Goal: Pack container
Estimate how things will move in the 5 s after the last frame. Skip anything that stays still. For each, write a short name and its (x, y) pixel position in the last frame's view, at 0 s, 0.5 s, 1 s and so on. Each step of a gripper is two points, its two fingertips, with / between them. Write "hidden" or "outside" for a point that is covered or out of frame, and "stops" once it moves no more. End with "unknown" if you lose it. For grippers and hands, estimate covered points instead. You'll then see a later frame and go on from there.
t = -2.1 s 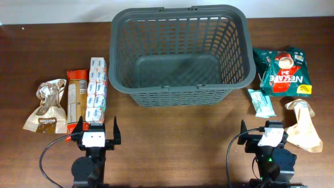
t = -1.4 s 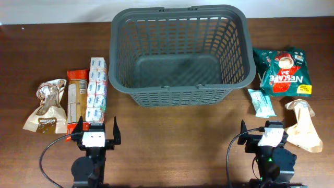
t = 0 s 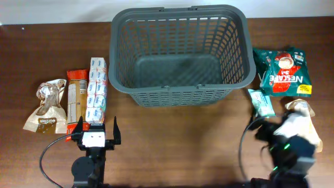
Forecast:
green Nescafe bag: (283, 72) (283, 72) (284, 71) (284, 71) (286, 67) (292, 51) (271, 23) (200, 35) (193, 47) (195, 66) (196, 66)
robot's right gripper: (257, 106)/(283, 113) (325, 45)/outside (280, 57)/(307, 64) (262, 70)/(286, 71) (275, 70)/(276, 70) (301, 39)/(301, 39) outside (201, 37)/(201, 37) (194, 66)/(195, 66) (189, 65)/(211, 53) (320, 21)/outside

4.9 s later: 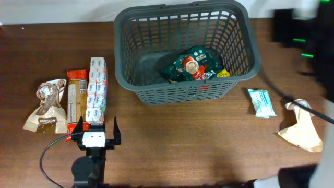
plain beige pouch: (302, 127) (302, 127) (301, 125) (300, 123) (302, 89) (239, 79) (176, 69) (152, 73) stops
robot's right gripper: (278, 15)/(324, 11) (310, 80)/outside (286, 110)/(313, 117) (299, 122)/(299, 122) outside (218, 10)/(218, 10) (157, 50)/(157, 50) (150, 66)/(162, 51) (310, 3)/outside (276, 76)/(296, 84) (252, 102)/(267, 106)

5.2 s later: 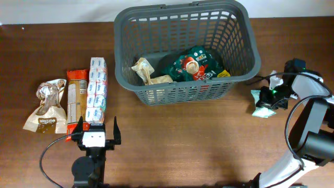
small teal wipes packet: (262, 103) (295, 45) (216, 40) (161, 49) (156, 59) stops
robot's left gripper: (84, 117)/(113, 117) (84, 117)/(113, 117) (84, 117)/(113, 117) (84, 117)/(113, 117) (84, 117)/(113, 117) (84, 117)/(113, 117) (91, 119)/(119, 120) (67, 102)/(97, 96) (67, 90)/(91, 82) (75, 98)/(100, 95) (92, 101)/(104, 101)
robot's right gripper: (259, 106)/(260, 106) (292, 41)/(294, 41) (209, 16)/(210, 15) (159, 53)/(160, 52) (157, 61)/(169, 49) outside (310, 42)/outside (301, 53)/(326, 65) stops

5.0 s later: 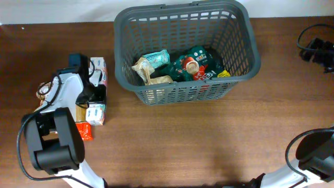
tissue multipack: (97, 91) hidden hidden hidden (176, 44) stops
orange spaghetti packet: (78, 104) (78, 104) (78, 104) (78, 104) (78, 104) (78, 104) (78, 104) (79, 104) (72, 84) (52, 35) (88, 36)
robot's left gripper: (92, 101)/(104, 101) (92, 89)/(95, 89) outside (160, 13)/(162, 17) (167, 41)/(169, 49) outside/(152, 29) (33, 62)/(68, 68) (69, 108)/(94, 107) (80, 107)/(81, 107) (47, 38)/(49, 39) (156, 15)/(157, 18)

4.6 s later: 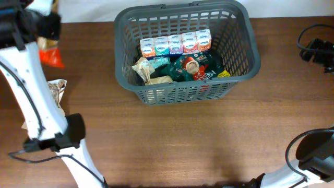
orange spaghetti packet: (48, 25) (98, 39) (148, 54) (178, 62) stops
beige pouch with brown label: (47, 108) (47, 108) (47, 108) (47, 108) (47, 108) (47, 108) (47, 108) (48, 109) (49, 110) (51, 111) (56, 100)
robot's left gripper: (51, 19)/(53, 20) (171, 30)/(171, 32) (172, 57)/(173, 61) (135, 12)/(153, 41) (15, 77)/(51, 78) (33, 110)/(60, 106) (49, 109)/(49, 109) (35, 81)/(35, 81) (31, 79)/(46, 78) (45, 104)/(70, 103) (60, 112)/(62, 112)

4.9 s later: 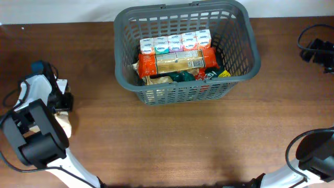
plain beige pouch: (152, 75) (152, 75) (152, 75) (152, 75) (152, 76) (152, 83) stops
beige pouch with brown label: (52, 113) (67, 65) (81, 18) (157, 6) hidden (192, 78) stops
robot's left gripper: (54, 111)/(70, 111) (53, 93)/(54, 93) outside (181, 37)/(181, 39) (194, 68)/(195, 72) (173, 39)/(185, 67) (44, 16)/(81, 25) (11, 39)/(46, 33) stops
robot's right gripper: (301, 54)/(326, 66) (301, 54)/(326, 66) (301, 54)/(326, 66) (301, 54)/(326, 66) (301, 54)/(326, 66) (301, 54)/(326, 66) (301, 54)/(326, 66) (301, 54)/(326, 66) (293, 42)/(323, 50) (290, 82)/outside (247, 120)/(277, 119)

